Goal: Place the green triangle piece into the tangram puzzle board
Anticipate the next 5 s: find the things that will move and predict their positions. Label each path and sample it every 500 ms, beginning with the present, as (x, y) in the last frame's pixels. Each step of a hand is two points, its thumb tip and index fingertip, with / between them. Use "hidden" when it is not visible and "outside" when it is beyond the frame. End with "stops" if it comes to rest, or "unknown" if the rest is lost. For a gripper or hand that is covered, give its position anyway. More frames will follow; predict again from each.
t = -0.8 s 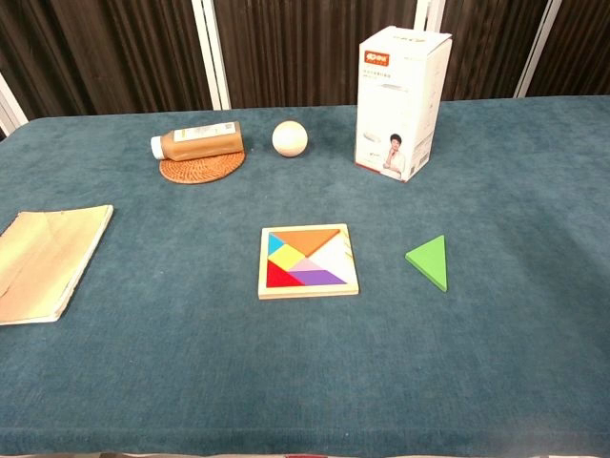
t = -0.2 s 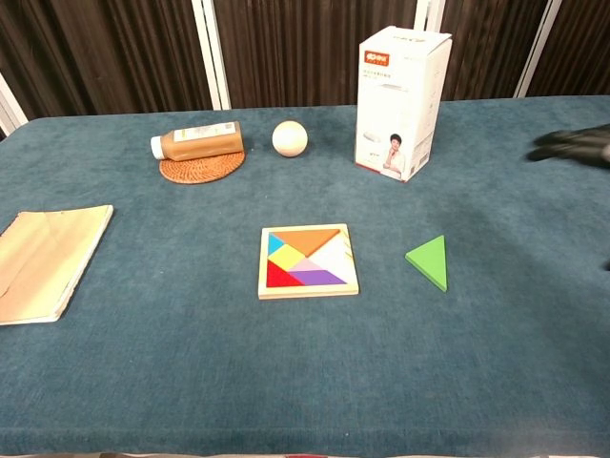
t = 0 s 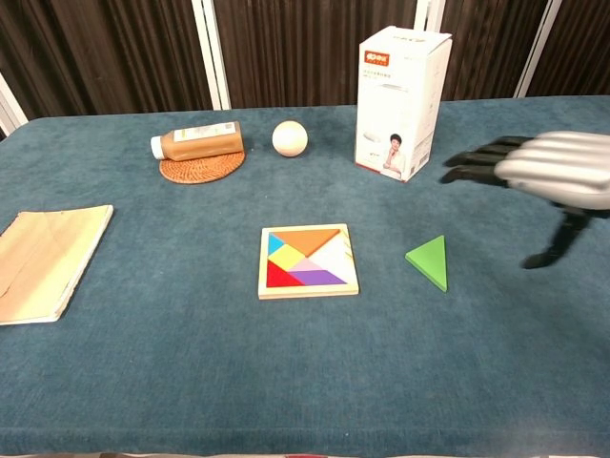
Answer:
green triangle piece: (432, 260) (430, 260) (428, 260) (413, 251) (364, 242) (330, 249) stops
silver five-fingered robot hand: (524, 264)/(441, 179) (468, 272)/(412, 229) (443, 275)/(400, 250) (428, 267)/(386, 241) (378, 257)/(338, 230) (344, 263)/(301, 238) (344, 266)/(299, 241) (348, 263)/(301, 238) (350, 259)/(287, 224) (376, 283)/(299, 240) (382, 290)/(313, 253)

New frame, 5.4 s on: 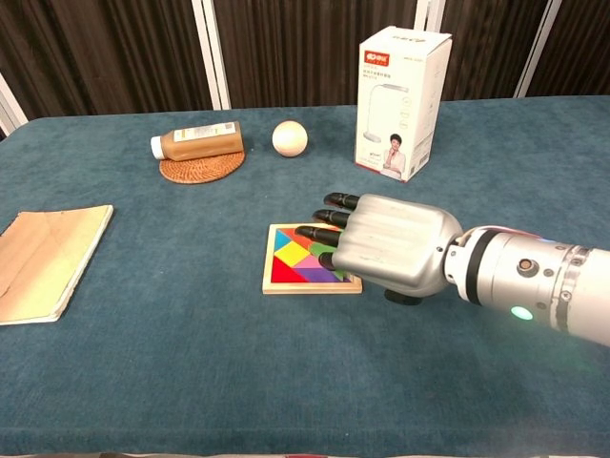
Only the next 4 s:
silver five-fingered robot hand: (386, 295)/(324, 263) (396, 290)/(335, 256) (389, 300)/(324, 266) (396, 298)/(331, 264) (393, 275)/(315, 230) (387, 276)/(317, 236) (390, 277)/(318, 234) (435, 255)/(362, 188) (498, 221)/(431, 127)

